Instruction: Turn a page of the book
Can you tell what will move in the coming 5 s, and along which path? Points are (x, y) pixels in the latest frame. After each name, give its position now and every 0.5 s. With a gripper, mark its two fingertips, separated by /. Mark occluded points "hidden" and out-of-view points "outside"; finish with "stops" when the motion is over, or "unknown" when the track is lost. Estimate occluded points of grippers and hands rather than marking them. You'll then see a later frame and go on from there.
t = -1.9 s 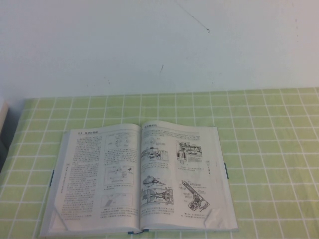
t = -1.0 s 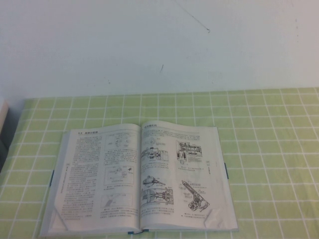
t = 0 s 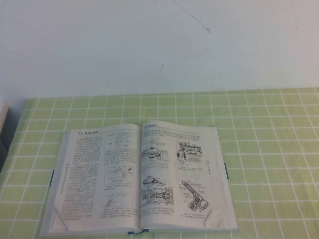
robot's left gripper: outside outside outside outside outside outside (48, 165)/(48, 165) (89, 169)/(89, 169) (97, 183)/(97, 183) (98, 189)/(98, 189) (97, 194)/(97, 194)
robot's right gripper: outside outside outside outside outside outside outside (285, 170)/(285, 170) (226, 176)/(226, 176) (214, 187)/(227, 186) (215, 204)/(229, 204)

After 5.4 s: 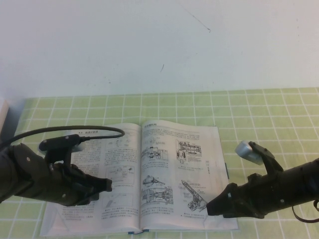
open book: (140, 179) (140, 179) (140, 179) (140, 179) (139, 178) (138, 177) (133, 178) stops
illustrated book page: (181, 175) (178, 173) (179, 174) (181, 174) (176, 172) (166, 168) (162, 170) (152, 157) (137, 154) (149, 157) (146, 150)
robot's left gripper: (97, 194)/(97, 194) (98, 195)/(98, 195) (98, 194)/(98, 194) (98, 194)/(98, 194) (98, 195)/(98, 195) (99, 195)/(99, 195) (99, 195)/(99, 195) (110, 197)/(110, 197) (115, 193)/(115, 193) (99, 213)/(99, 213) (158, 226)/(158, 226)
robot's right gripper: (207, 212)/(221, 214) (201, 198)/(213, 202) (206, 218)/(218, 222) (203, 188)/(216, 193) (206, 201)/(219, 203) (182, 195)/(191, 199) (171, 197)/(177, 200) (163, 177)/(168, 182) (156, 150)/(161, 156) (150, 155)/(155, 161) (149, 150)/(154, 157)

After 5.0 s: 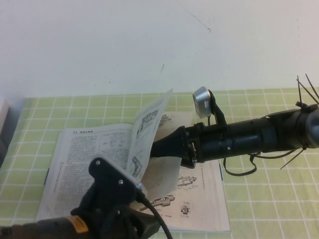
illustrated book page: (146, 150) (146, 149) (93, 173) (90, 178) stops
robot's left gripper: (158, 226)/(158, 226) (164, 213)/(164, 213) (100, 187)/(100, 187) (111, 195)/(111, 195) (130, 207)/(130, 207) (114, 222)/(114, 222) outside outside outside (5, 215)/(5, 215) outside
robot's right gripper: (149, 150)/(154, 157) (149, 148)/(154, 156) (169, 135)/(175, 137) (173, 177)/(173, 176) (199, 191)/(199, 190) (288, 123)/(288, 123) outside outside outside outside outside

